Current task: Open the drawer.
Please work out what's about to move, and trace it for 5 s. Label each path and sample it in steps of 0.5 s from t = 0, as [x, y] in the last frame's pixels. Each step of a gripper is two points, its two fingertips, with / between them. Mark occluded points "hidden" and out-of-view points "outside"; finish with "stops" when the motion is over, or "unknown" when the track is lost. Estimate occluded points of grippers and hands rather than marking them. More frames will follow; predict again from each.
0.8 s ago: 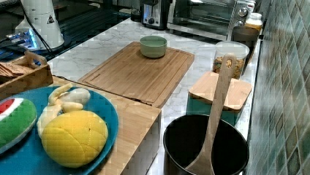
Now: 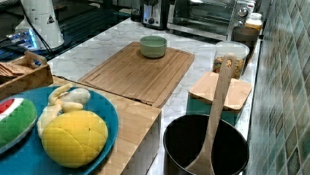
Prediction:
black robot gripper: outside outside [115, 32]/[135, 29] [108, 42]/[128, 37] [95, 58]/[116, 51] [85, 73]/[107, 64] [88, 83]/[109, 73] [90, 91]/[111, 81] [91, 96]/[114, 86] [90, 97]/[113, 87] [89, 99]/[112, 88]

